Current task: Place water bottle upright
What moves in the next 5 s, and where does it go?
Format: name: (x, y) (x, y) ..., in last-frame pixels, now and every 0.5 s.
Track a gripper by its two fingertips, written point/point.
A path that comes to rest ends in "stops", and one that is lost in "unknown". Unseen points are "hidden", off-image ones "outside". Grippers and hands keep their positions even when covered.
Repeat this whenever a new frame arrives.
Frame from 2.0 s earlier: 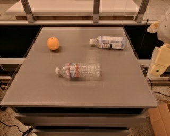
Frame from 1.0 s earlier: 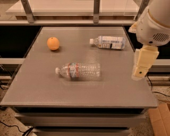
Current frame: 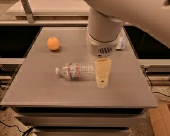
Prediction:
clear water bottle with red-edged label: (79, 70) (79, 70) (79, 70) (79, 70) (79, 69) (78, 68) (76, 64) (74, 59) (70, 56) (66, 55) (62, 56)
robot gripper with yellow fingers: (102, 86)/(96, 40) (99, 85)/(93, 41) (91, 83)/(84, 42) (82, 82)/(77, 45) (78, 79)/(75, 52) (76, 76)/(75, 60) (75, 70)/(74, 61) (72, 65)/(72, 55) (68, 62)/(69, 52) (64, 60)/(65, 49) (61, 59)/(63, 48)

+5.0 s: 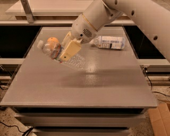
clear water bottle with red-edged label: (62, 56) (62, 55) (61, 52) (59, 48) (56, 46) (54, 47) (53, 49) (53, 50) (53, 52) (52, 52) (52, 53)
robot gripper with yellow fingers: (61, 59)/(63, 48) (60, 59)/(62, 48) (59, 56)/(61, 46) (57, 54)/(60, 43) (55, 53)/(57, 41) (52, 54)/(55, 43) (51, 55)/(54, 44) (51, 56)/(54, 45) (50, 57)/(54, 46) (50, 57)/(53, 47) (50, 58)/(53, 48)

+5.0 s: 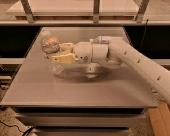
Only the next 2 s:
robot gripper with yellow fingers: (50, 58)/(53, 48) (49, 58)/(53, 48) (49, 57)/(53, 48) (52, 62)/(57, 43) (54, 68)/(61, 39)

